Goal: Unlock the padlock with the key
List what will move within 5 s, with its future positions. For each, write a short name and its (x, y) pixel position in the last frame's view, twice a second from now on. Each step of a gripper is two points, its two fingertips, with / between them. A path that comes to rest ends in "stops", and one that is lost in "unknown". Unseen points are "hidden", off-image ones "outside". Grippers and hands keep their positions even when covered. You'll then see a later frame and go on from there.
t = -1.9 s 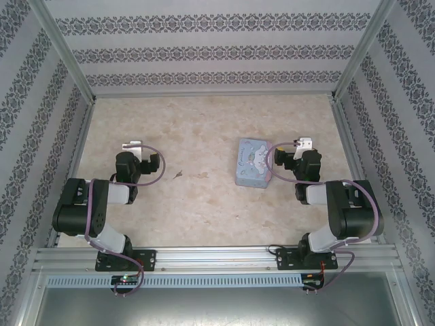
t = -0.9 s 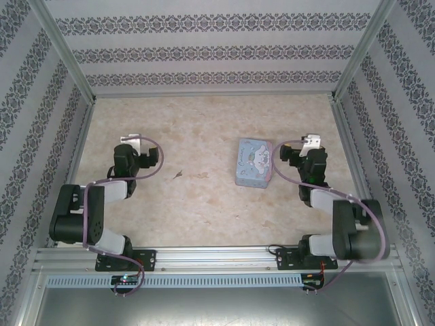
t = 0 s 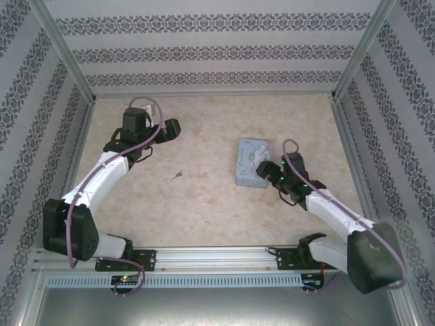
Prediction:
blue cartoon tin box: (254, 163) (228, 151) (214, 145) (216, 149) (219, 152) (221, 155) (221, 158) stops
small teal padlock: hidden hidden (212, 163) (215, 166) (218, 169) (219, 173) (220, 176) (221, 180) stops
robot's left gripper: (155, 131)/(176, 126) (161, 133)/(182, 127) (166, 143)/(186, 136) (184, 136)/(203, 129) (196, 146)/(215, 140) (200, 161)/(220, 156) (196, 161)/(217, 156) (175, 150)/(196, 140) (165, 175)/(178, 154) (176, 181)/(181, 167) (175, 186)/(178, 172)
robot's right gripper: (261, 169)/(275, 179) (211, 155)/(226, 162) (236, 133)/(249, 143) (229, 137)/(239, 146) (230, 144)/(238, 151) (236, 159)/(244, 165) (237, 157)/(247, 166) (241, 152)/(251, 160) (224, 165)/(235, 171) stops

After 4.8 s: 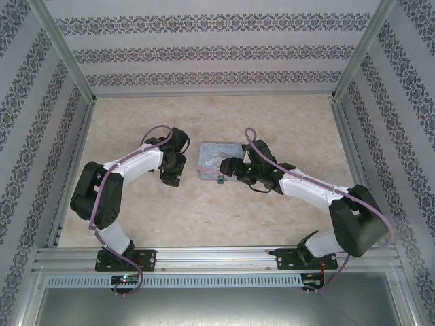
robot's left gripper: (176, 182)/(180, 168) (174, 187)/(177, 173) (175, 187)/(177, 174) (175, 185)/(177, 176) (176, 185)/(179, 171) (181, 174)/(183, 160) (181, 174)/(183, 159) (179, 178)/(181, 164) (179, 180)/(181, 166) (179, 180)/(181, 169) (180, 180)/(181, 174)

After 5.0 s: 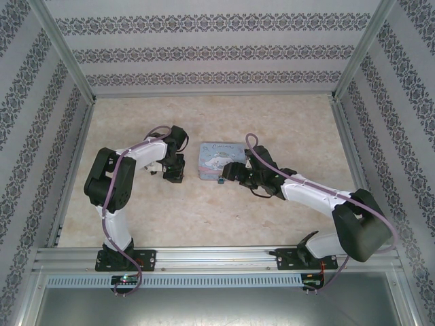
robot's left gripper: (180, 180)/(181, 174) (182, 174)/(182, 174) (181, 165)/(181, 165) (187, 159)/(190, 153) (188, 159)/(191, 152) (189, 159)/(193, 150) (189, 160)/(194, 150) (196, 161)/(200, 152) (194, 165)/(197, 155) (195, 165)/(197, 156) (195, 160)/(196, 158)
robot's right gripper: (225, 173)/(237, 178) (224, 168)/(237, 172) (224, 161)/(237, 166) (226, 159)/(239, 164) (227, 161)/(240, 166) (228, 161)/(242, 166) (228, 162)/(241, 167) (227, 162)/(240, 168) (227, 162)/(240, 168) (230, 162)/(243, 168) (234, 163)/(247, 169)

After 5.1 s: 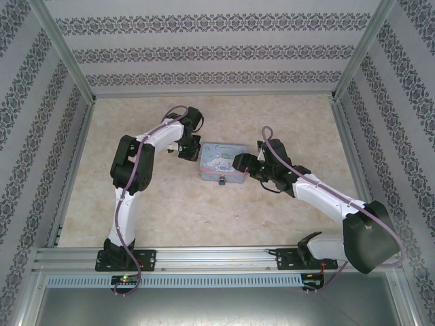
small metal keys on a ring: hidden hidden hidden (194, 142) (204, 138) (216, 140) (224, 133) (225, 131) (225, 131) (229, 129) (234, 127)
robot's left gripper: (195, 160)/(196, 158) (193, 159)/(193, 159) (182, 154)/(182, 154) (189, 149)/(189, 149) (201, 136)/(201, 136) (214, 147)/(214, 147) (221, 137)/(221, 137) (222, 132)/(222, 132) (222, 131)/(222, 131) (230, 133)/(230, 133) (231, 127)/(231, 127)
robot's right gripper: (235, 163)/(247, 169) (235, 162)/(247, 168) (232, 164)/(245, 170) (230, 161)/(242, 167) (228, 152)/(236, 158) (223, 138)/(230, 144) (244, 136)/(249, 144) (245, 133)/(248, 142) (236, 134)/(239, 143) (234, 128)/(237, 140) (237, 126)/(237, 136)

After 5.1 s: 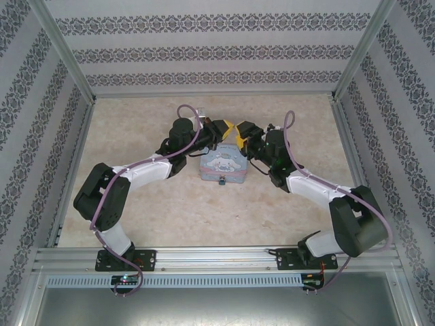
robot's left gripper: (232, 126)/(232, 126) (233, 129)/(233, 129) (234, 132)/(234, 132) (235, 133)/(235, 133) (235, 133)/(235, 133) (235, 133)/(235, 133) (236, 134)/(236, 134) (236, 134)/(236, 134) (231, 141)/(235, 129) (231, 142)/(231, 124) (238, 138)/(233, 119)
robot's right gripper: (236, 126)/(237, 136) (237, 124)/(236, 134) (236, 123)/(235, 134) (236, 124)/(235, 135) (238, 123)/(236, 134) (241, 123)/(239, 134) (242, 124)/(240, 132) (241, 128)/(241, 128) (244, 127)/(244, 127) (243, 124)/(243, 125) (233, 125)/(233, 126)

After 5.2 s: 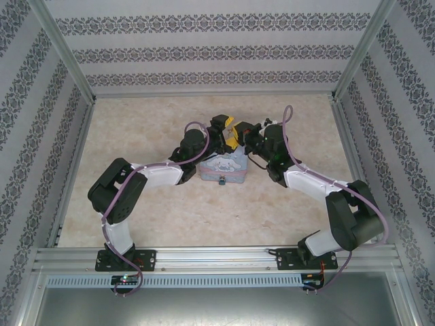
small metal keys on a ring: (231, 131) (236, 133) (239, 133) (238, 132) (236, 125) (236, 123) (236, 129) (236, 128) (236, 125) stops
robot's left gripper: (237, 136)/(232, 119) (236, 133)/(233, 121) (235, 132)/(233, 125) (234, 129)/(234, 129) (238, 116)/(238, 116) (233, 120)/(233, 120) (237, 124)/(237, 124) (237, 119)/(237, 119) stops
robot's right gripper: (233, 126)/(233, 126) (241, 129)/(241, 130) (243, 129)/(243, 130) (248, 129)/(248, 136) (263, 133)/(265, 141) (249, 126)/(250, 131) (246, 119)/(247, 123) (243, 116)/(242, 120) (238, 117)/(238, 121) (238, 122)/(237, 125) (237, 123)/(237, 126)

